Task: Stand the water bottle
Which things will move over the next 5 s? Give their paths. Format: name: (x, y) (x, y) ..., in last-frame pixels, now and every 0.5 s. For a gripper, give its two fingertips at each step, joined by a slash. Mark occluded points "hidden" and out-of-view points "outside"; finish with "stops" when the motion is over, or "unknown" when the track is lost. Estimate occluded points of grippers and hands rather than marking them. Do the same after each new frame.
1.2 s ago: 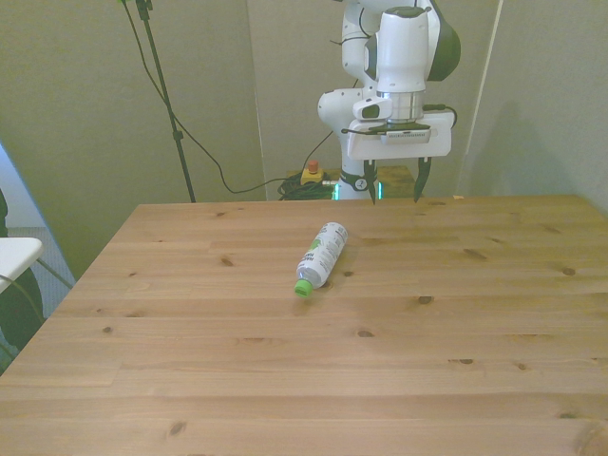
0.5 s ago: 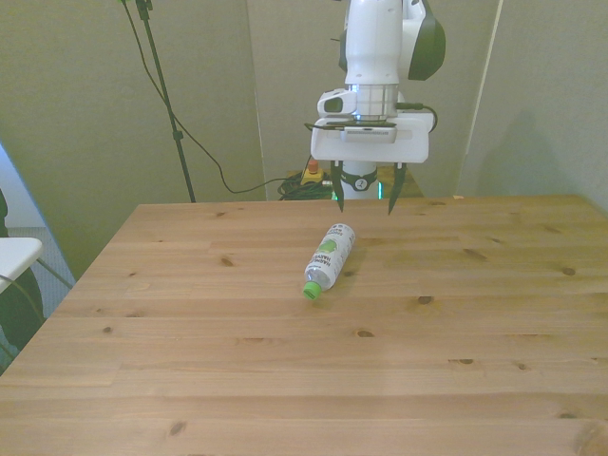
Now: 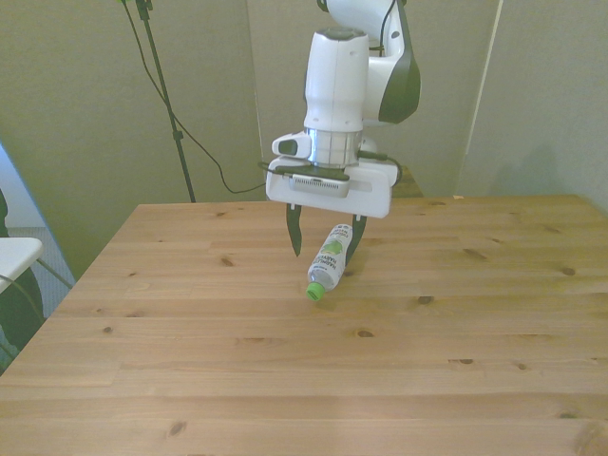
water bottle with green cap: (332, 261) (334, 262) (336, 262) (339, 261) (352, 256) (350, 247) (324, 248) (300, 265) (285, 308) (270, 348) (266, 365)
robot gripper: (297, 256)/(345, 266) (296, 284)/(343, 295) (303, 294)/(340, 303) (314, 297)/(337, 302) (326, 286)/(346, 292) (317, 253)/(337, 261) (285, 227)/(305, 238) (260, 224)/(277, 237) (244, 264)/(260, 282) (229, 302)/(244, 325) (228, 324)/(242, 349)

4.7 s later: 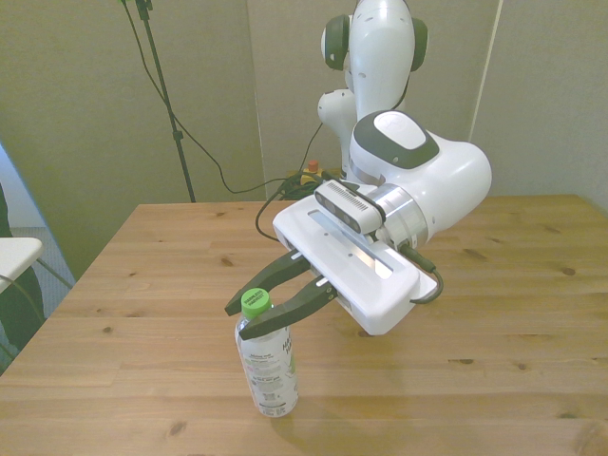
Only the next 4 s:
water bottle with green cap: (266, 356) (266, 370) (263, 369) stops
robot gripper: (227, 313)/(241, 337) (229, 332)/(243, 357) (225, 330)/(238, 355) (224, 311)/(246, 353) (249, 262)/(280, 305) (308, 237)/(347, 271) (353, 220)/(397, 242) (350, 208)/(392, 225) (351, 227)/(395, 241)

